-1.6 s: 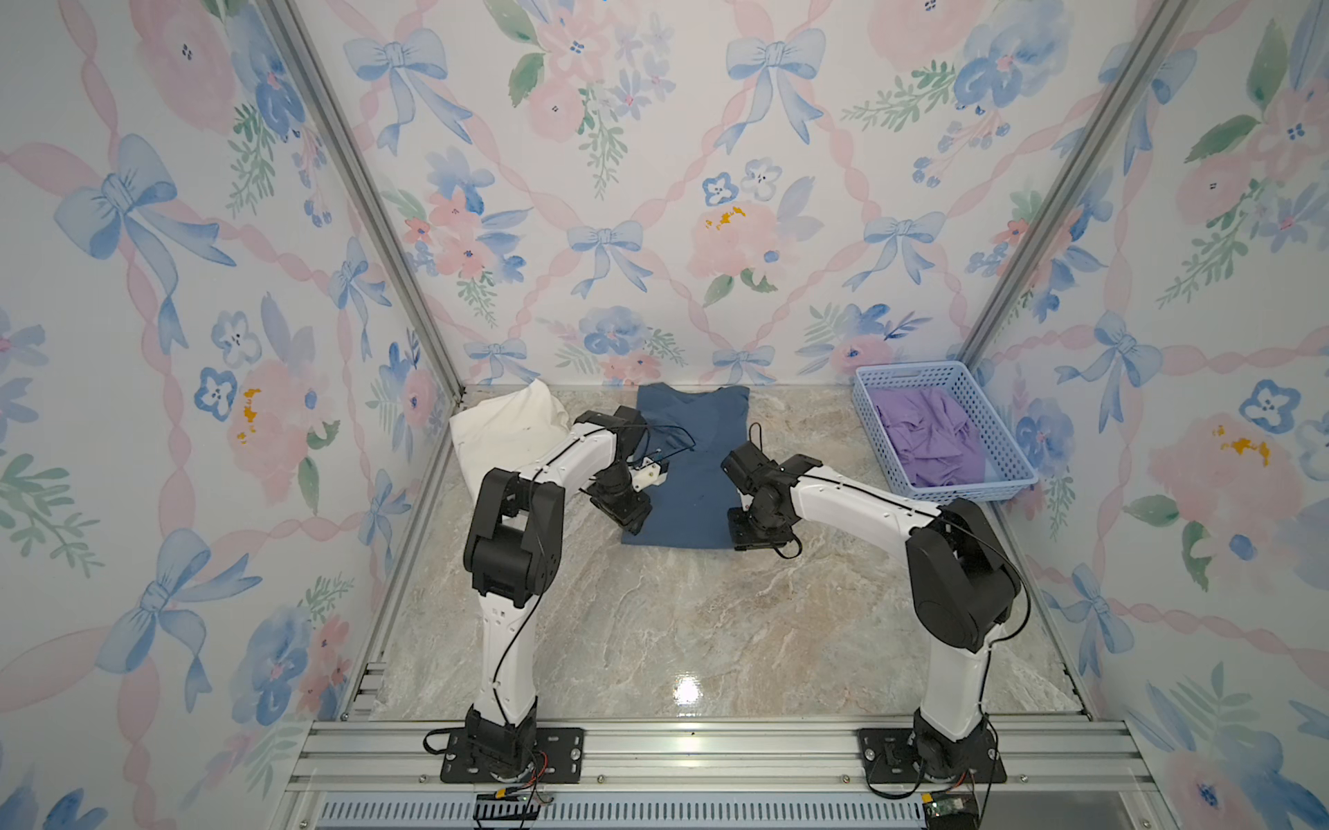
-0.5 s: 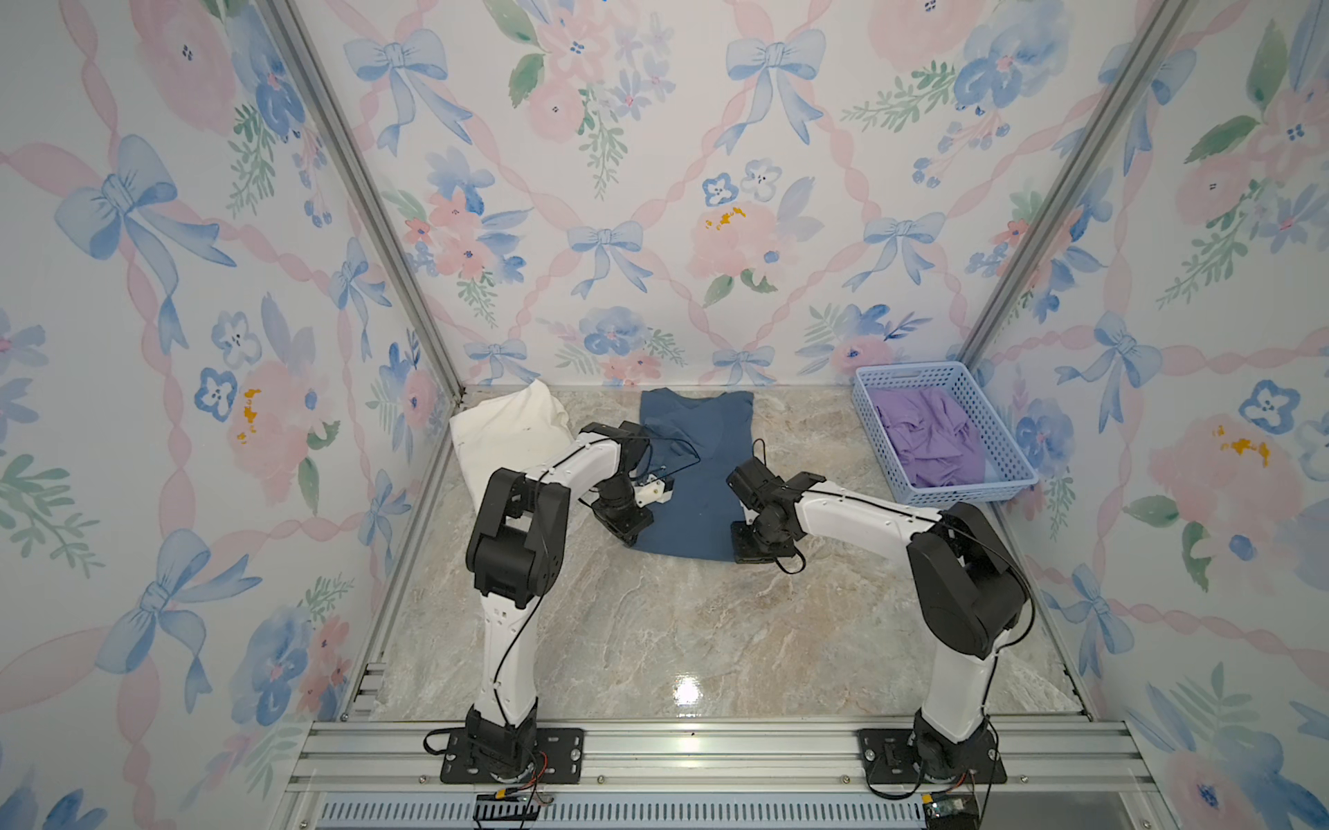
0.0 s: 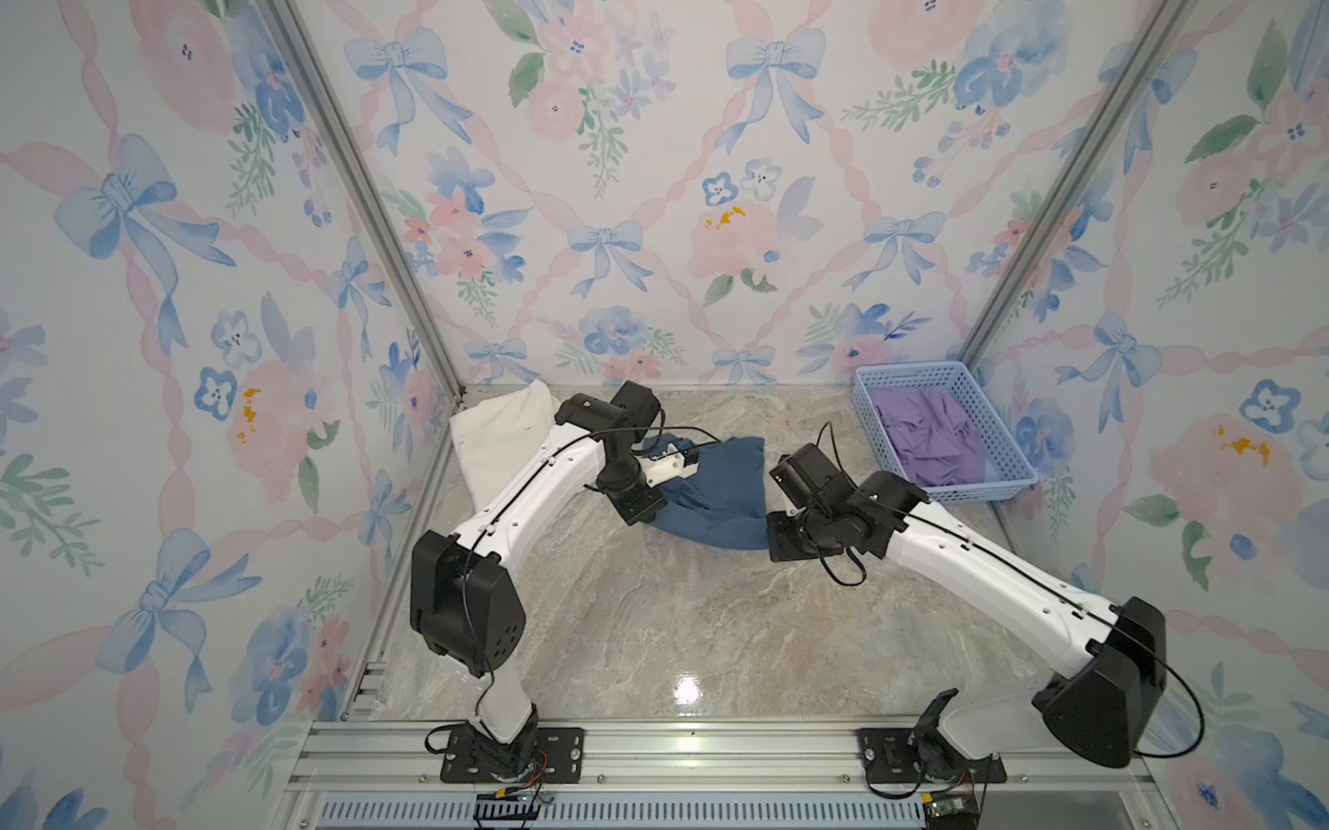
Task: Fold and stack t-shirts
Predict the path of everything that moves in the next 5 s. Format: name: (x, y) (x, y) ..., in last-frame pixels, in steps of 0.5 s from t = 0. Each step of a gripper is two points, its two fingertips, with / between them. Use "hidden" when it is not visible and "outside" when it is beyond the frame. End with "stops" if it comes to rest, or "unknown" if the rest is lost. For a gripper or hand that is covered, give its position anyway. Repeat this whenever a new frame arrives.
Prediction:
blue t-shirt: (708, 492) (705, 491) (702, 489) (695, 489) (677, 496) (669, 496) (676, 490) (680, 483) (677, 475) (675, 473) (684, 487)
robot's left gripper: (650, 519)/(651, 519) (653, 467)/(654, 468) (639, 466)/(640, 467) (623, 484)/(624, 484) (602, 495)/(602, 496) (600, 472)/(600, 473) (639, 433)/(640, 433) (655, 430)/(656, 430) (652, 414)/(661, 417) (651, 436)/(660, 441) (648, 483)/(656, 490)
robot's right gripper: (776, 543)/(777, 543) (783, 493)/(784, 493) (770, 490)/(771, 490) (759, 507)/(760, 507) (734, 532)/(734, 532) (716, 528)/(717, 528) (737, 500)/(737, 500) (745, 495)/(747, 495) (728, 485)/(745, 485) (697, 487)/(712, 486) (710, 502)/(724, 505)

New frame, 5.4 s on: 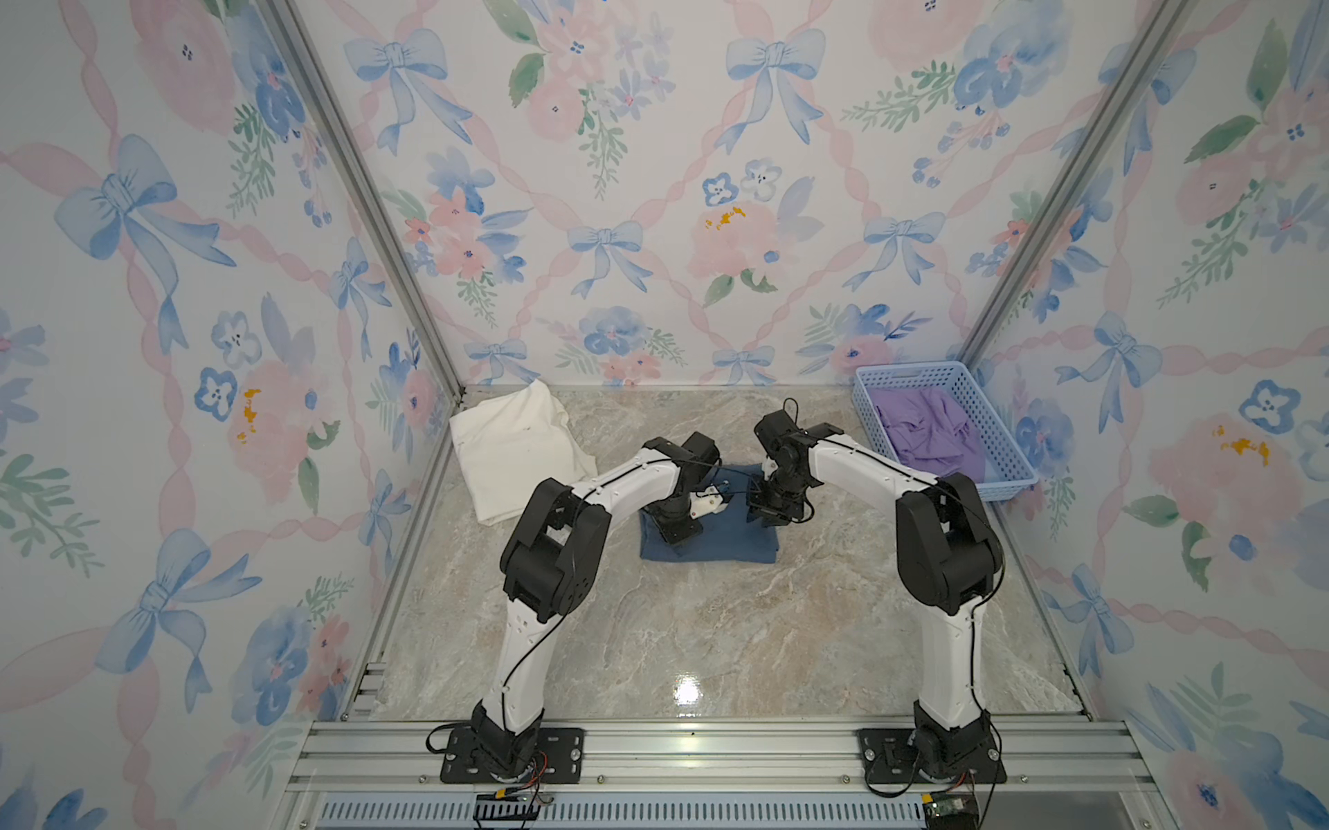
blue t-shirt: (708, 515) (708, 517) (708, 517) (705, 514) (705, 512) (706, 511) (708, 511) (745, 520) (777, 531) (780, 534) (790, 543)
folded white t-shirt: (517, 450) (517, 450) (517, 450) (517, 450) (519, 452) (523, 456) (527, 460) (591, 497) (648, 523) stops
robot's left gripper: (671, 534)/(678, 545) (672, 458)/(680, 466) (655, 473)/(663, 480) (654, 472)/(662, 477) (650, 444)/(660, 451) (549, 426)/(561, 429) (541, 463)/(552, 465) (622, 508)/(631, 514) (677, 536)/(686, 544) (698, 484)/(708, 491) (721, 508)/(731, 516)
robot's right gripper: (748, 518)/(762, 523) (749, 470)/(759, 472) (737, 477)/(739, 477) (729, 475)/(739, 477) (718, 483)/(731, 483) (702, 520)/(714, 519) (706, 523)/(718, 524) (756, 529)/(768, 535) (816, 516)/(829, 522) (794, 537)/(807, 542) (823, 569)/(836, 577)

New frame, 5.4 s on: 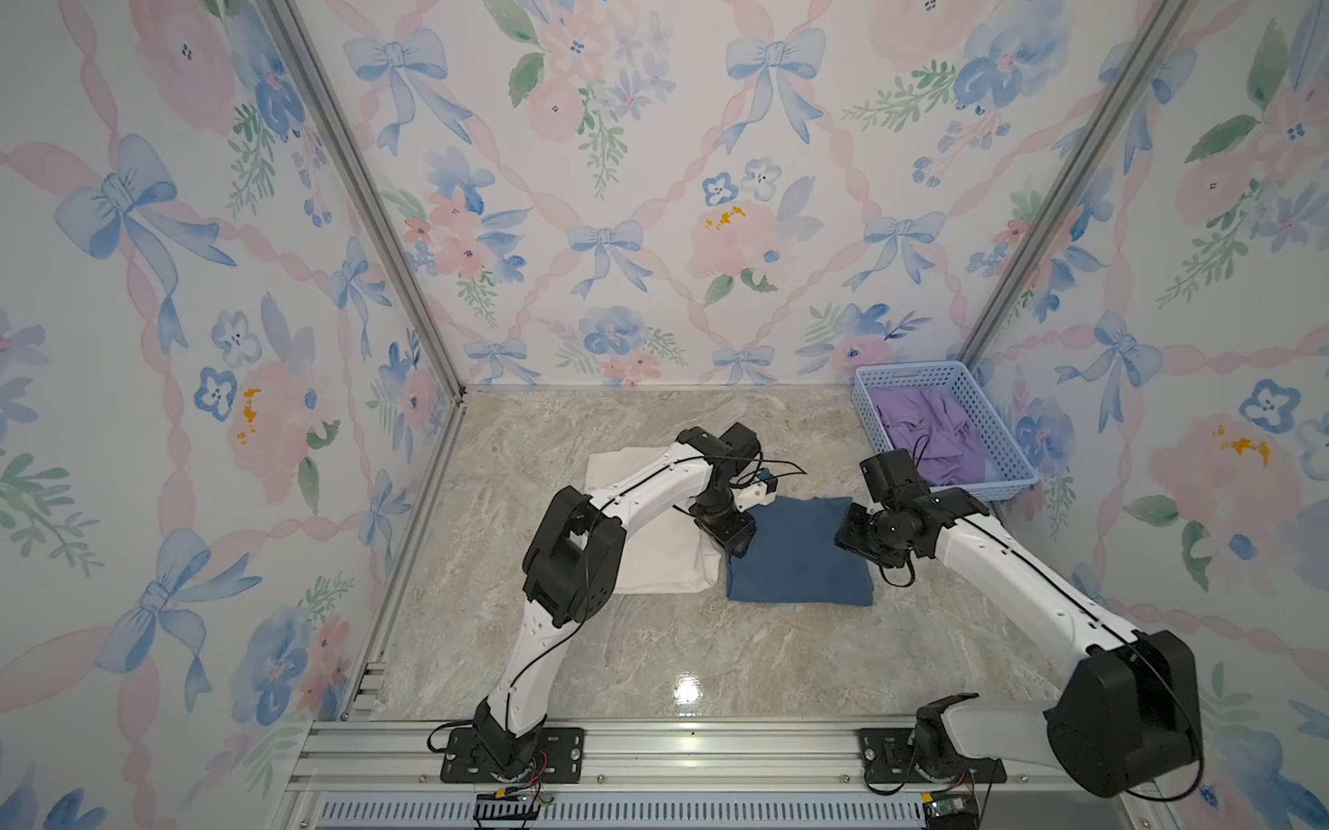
blue t-shirt: (797, 550) (797, 550) (797, 550) (797, 550) (797, 550) (790, 540) (776, 507) (732, 480) (678, 490) (644, 496) (642, 508)
robot's left gripper: (726, 541)/(743, 555) (722, 531)/(745, 547) (717, 527)/(739, 542) (726, 531)/(744, 543) (741, 543)/(741, 543) (735, 528)/(735, 528) (723, 486)/(723, 486) (684, 456)/(684, 456) (629, 474)/(629, 474) (590, 477)/(591, 477) (589, 493)/(589, 493)
robot's right gripper: (838, 538)/(862, 549) (851, 541)/(883, 557) (841, 536)/(869, 553) (839, 532)/(862, 550) (835, 541)/(837, 542) (838, 532)/(839, 533) (825, 500)/(826, 501) (786, 468)/(787, 469) (727, 484)/(728, 484) (693, 484)/(694, 484) (691, 494)/(692, 494)

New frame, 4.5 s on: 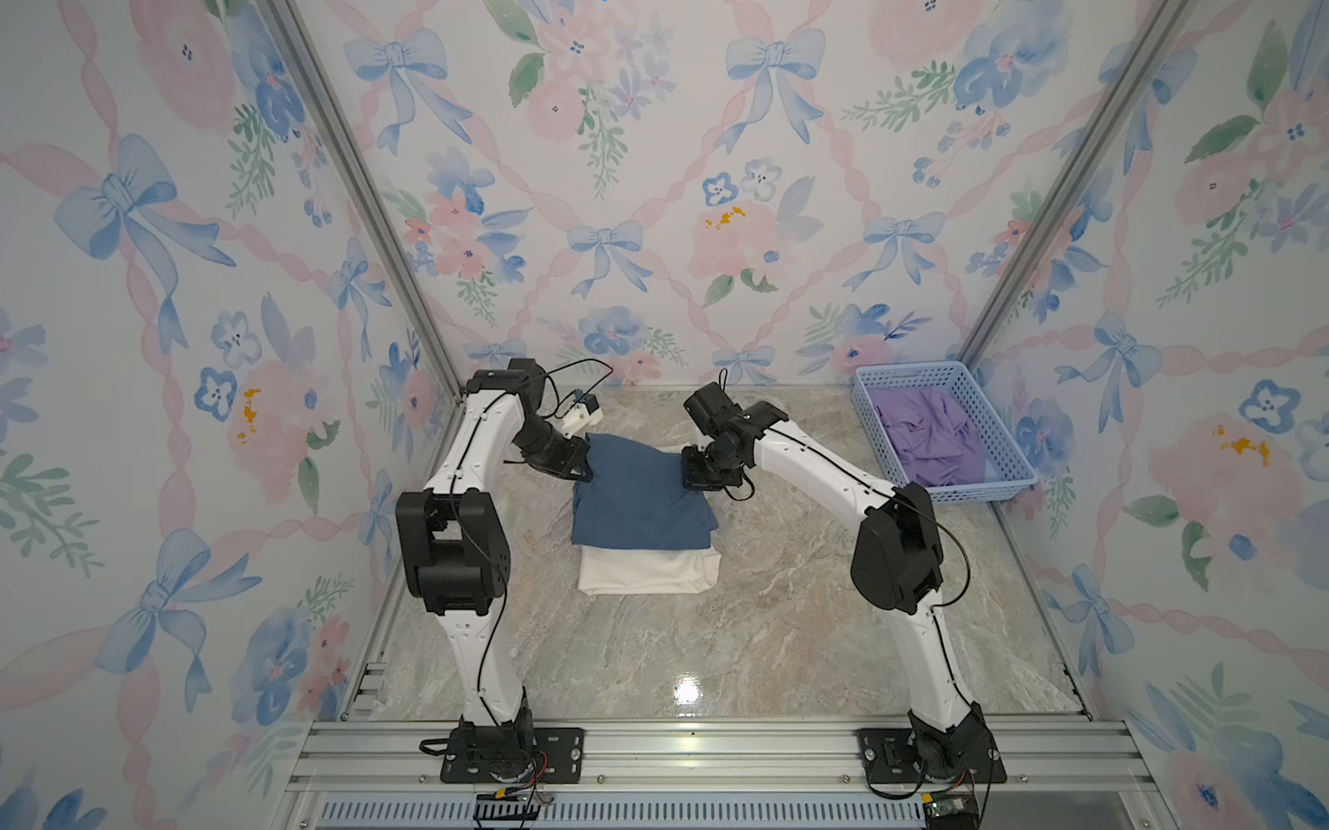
robot's left gripper: (589, 478)/(590, 478) (589, 494)/(590, 495) (582, 492)/(597, 495) (590, 455)/(603, 459) (618, 493)/(625, 495) (609, 500)/(618, 503) (606, 495)/(617, 499) (601, 562)/(610, 566) (608, 519)/(618, 524) (681, 512)/(691, 519) (703, 540)/(714, 548)
robot's right gripper: (692, 484)/(693, 485) (691, 496)/(692, 496) (690, 517)/(711, 517) (695, 484)/(702, 483) (685, 524)/(686, 524) (690, 543)/(691, 543) (681, 483)/(686, 483) (697, 493)/(697, 493) (697, 495)/(715, 495) (746, 508)/(767, 509) (797, 506)/(819, 509)

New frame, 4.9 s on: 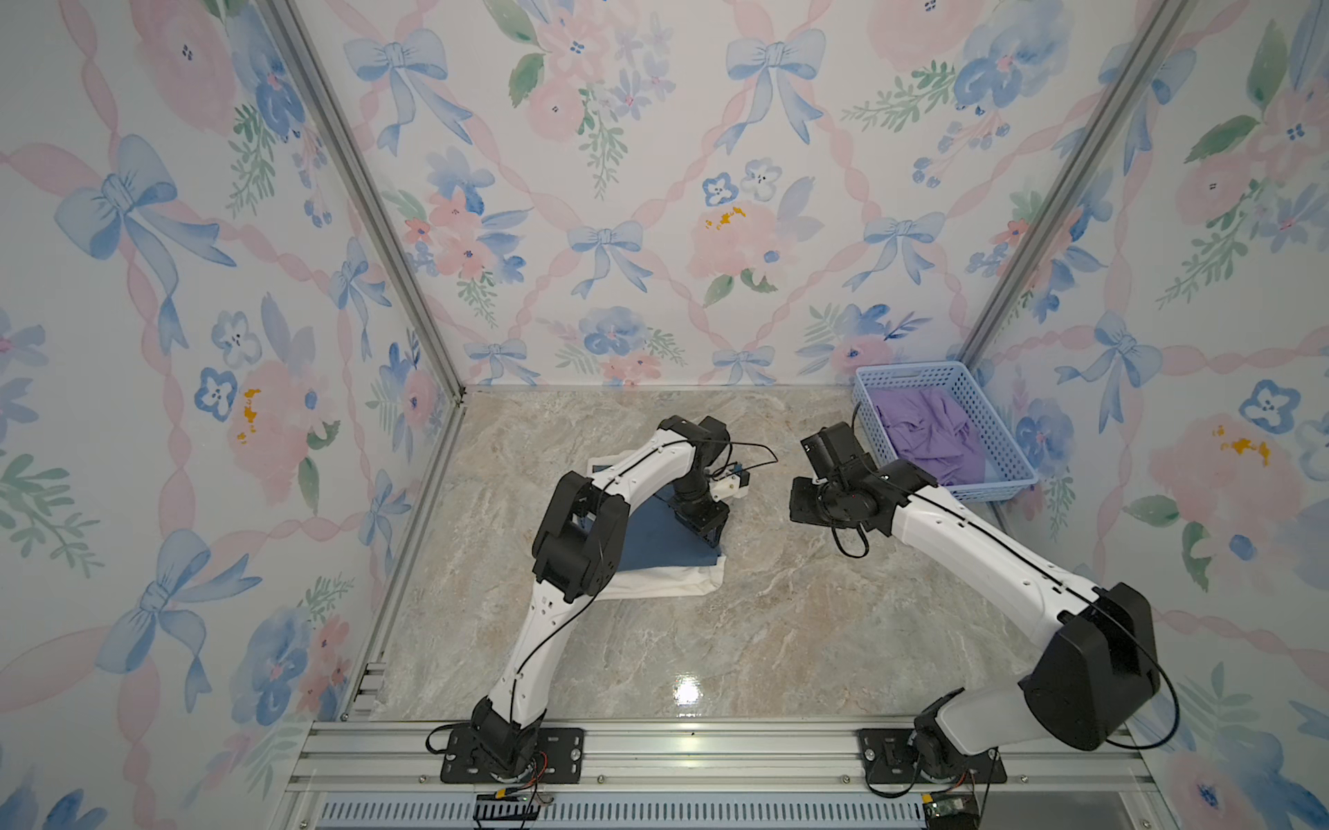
blue t-shirt: (652, 521) (598, 505) (544, 489) (490, 473) stops
folded white t-shirt: (652, 525) (598, 510) (544, 495) (490, 479) stops
robot's left gripper: (706, 538)/(716, 546) (670, 523)/(682, 530) (592, 492)/(605, 497) (531, 490)/(546, 494) (522, 483)/(538, 487) (569, 531)/(585, 535) (544, 526)/(560, 530) (542, 522)/(559, 525) (580, 458)/(619, 461) (538, 462)/(589, 467) (523, 507)/(574, 507)
robot's right gripper: (791, 504)/(813, 507) (799, 505)/(821, 509) (798, 512)/(820, 515) (780, 524)/(802, 526) (774, 526)/(796, 527) (773, 526)/(795, 528) (772, 526)/(794, 527) (771, 529)/(793, 530) (792, 521)/(845, 525) (834, 514)/(891, 513) (867, 511)/(924, 515)

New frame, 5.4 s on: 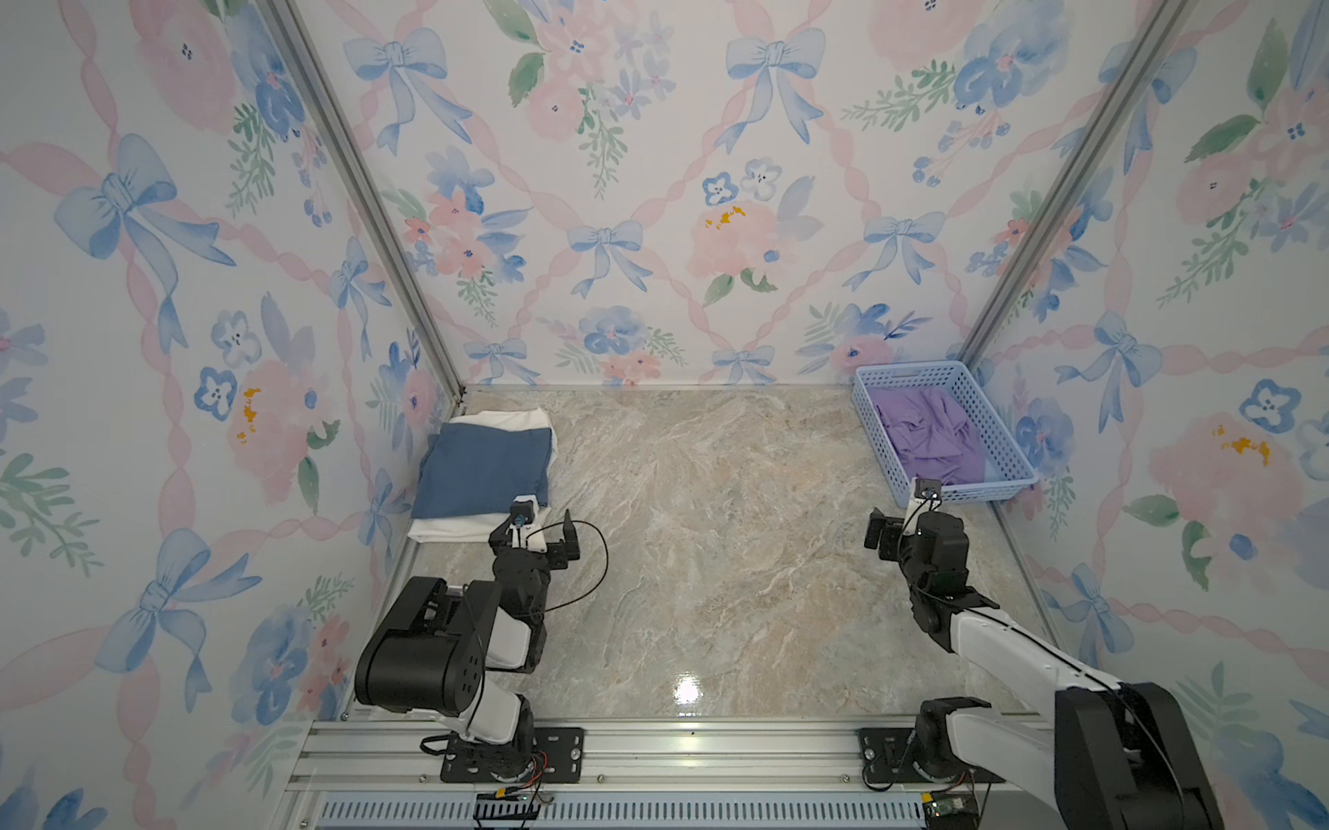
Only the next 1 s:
robot's right gripper: (875, 511)/(929, 517) (852, 503)/(902, 504) (852, 500)/(902, 501)

